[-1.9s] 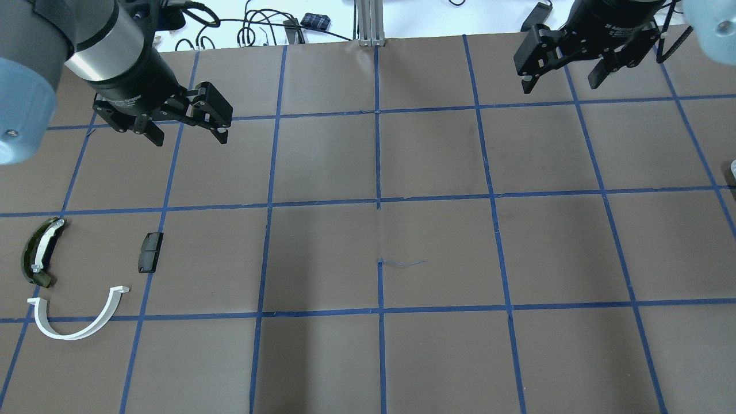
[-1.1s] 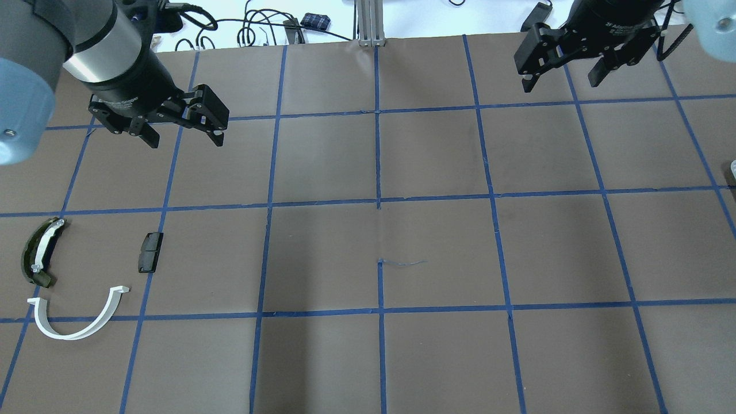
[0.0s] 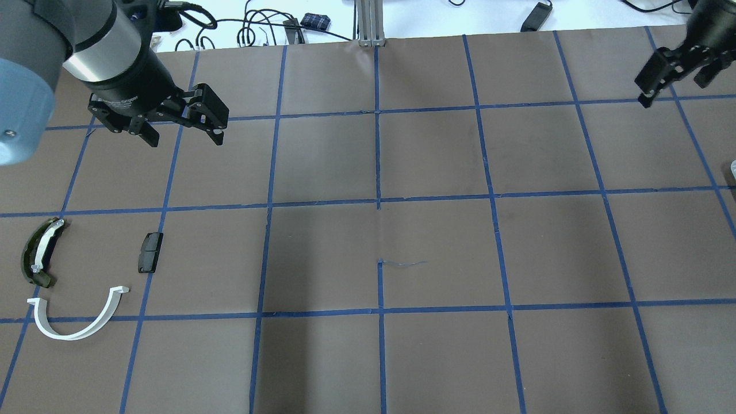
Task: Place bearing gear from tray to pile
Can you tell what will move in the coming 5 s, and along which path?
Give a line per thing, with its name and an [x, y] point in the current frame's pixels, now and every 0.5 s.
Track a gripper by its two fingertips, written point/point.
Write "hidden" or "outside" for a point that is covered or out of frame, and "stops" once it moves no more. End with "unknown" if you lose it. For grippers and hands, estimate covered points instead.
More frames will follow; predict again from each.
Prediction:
small black bearing gear: hidden hidden hidden hidden hidden hidden hidden hidden [677, 116] [587, 127] [475, 141]
robot's right gripper: [647, 102]/[700, 83] [733, 135]/outside outside outside outside outside outside outside [714, 125]/[718, 117] [575, 105]/[583, 100] [455, 125]/[466, 123]

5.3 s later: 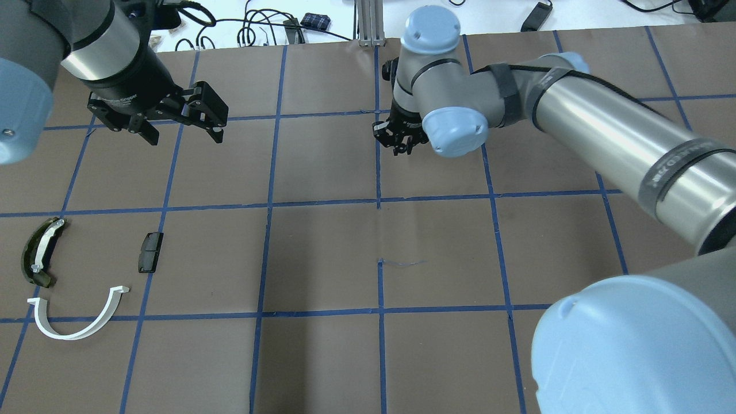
small black bearing gear: [401, 151] [384, 182] [379, 193] [379, 193] [379, 193] [379, 193] [379, 193] [377, 192] [365, 183] [353, 175] [302, 163]
robot's left gripper: [163, 141]/[221, 139] [163, 142]/[221, 139] [166, 142]/[224, 139] [186, 142]/[242, 137] [273, 148]/[320, 136] [345, 172]/[387, 164] [361, 191]/[400, 186] [364, 196]/[399, 191] [373, 194]/[386, 192] [370, 184]/[380, 182] [302, 161]/[312, 160]
robot's right gripper: [400, 151]/[410, 150] [380, 190]/[390, 189] [376, 189]/[400, 188] [440, 136]/[487, 137] [564, 117]/[615, 115] [724, 139]/outside outside outside outside outside outside

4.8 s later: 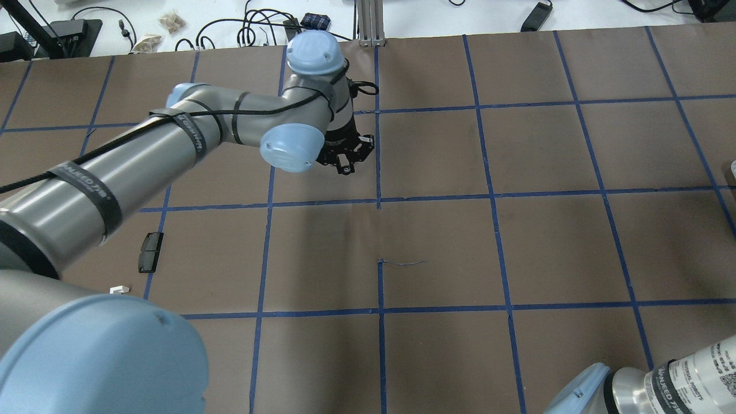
small black bearing gear: [346, 170] [250, 159] [176, 179] [122, 235] [100, 258] [96, 262] [95, 262] [95, 262] [95, 262] [95, 262] hidden
small black bearing gear: hidden hidden hidden [588, 127] [487, 148] [388, 183] [373, 195] stops
robot's left gripper: [339, 170]/[349, 169] [240, 159]/[251, 158] [155, 203]/[165, 202] [117, 247]/[127, 246] [101, 264]/[110, 264] [80, 256]/[104, 256] [72, 215]/[110, 220] [144, 179]/[183, 182] [249, 174]/[290, 172] [316, 181]/[356, 174] [352, 194]/[391, 190]
robot's right gripper: outside outside outside [625, 128]/[636, 124] [487, 141]/[499, 140] [378, 183]/[389, 183] [375, 172]/[405, 172] [449, 104]/[501, 103] [535, 82]/[600, 80] [531, 90]/[596, 92] [522, 109]/[585, 111]

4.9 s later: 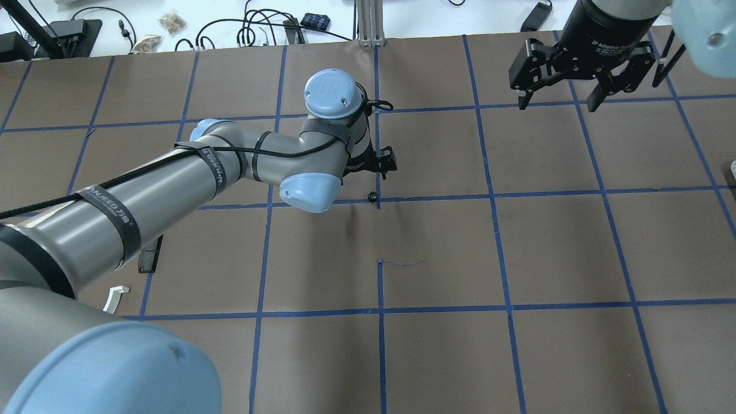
small black bearing gear: [373, 197] [373, 197] [373, 197] [373, 197] [336, 184] [288, 180] [160, 212] [102, 237] [102, 247] [104, 256] [113, 260]
robot's left gripper: [350, 189]/[389, 184] [355, 200]/[392, 197] [363, 198]/[387, 196] [369, 199]/[381, 199] [348, 188]/[358, 187] [251, 182]/[262, 182] [154, 216]/[165, 217] [98, 239]/[108, 239] [97, 249]/[107, 249] [102, 258]/[112, 258] [94, 258]/[114, 259]

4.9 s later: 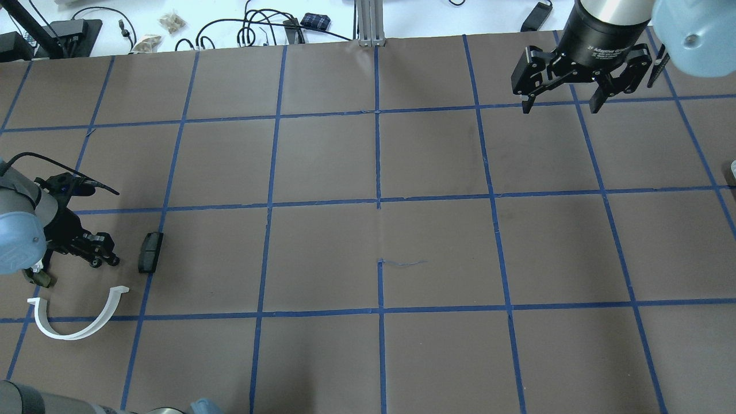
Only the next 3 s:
robot's left gripper: [99, 260]/[114, 260] [84, 222]/[116, 226] [110, 167]/[148, 170] [154, 141]/[209, 139] [172, 146]/[229, 142] [162, 154]/[221, 150] [159, 155]/[218, 150]

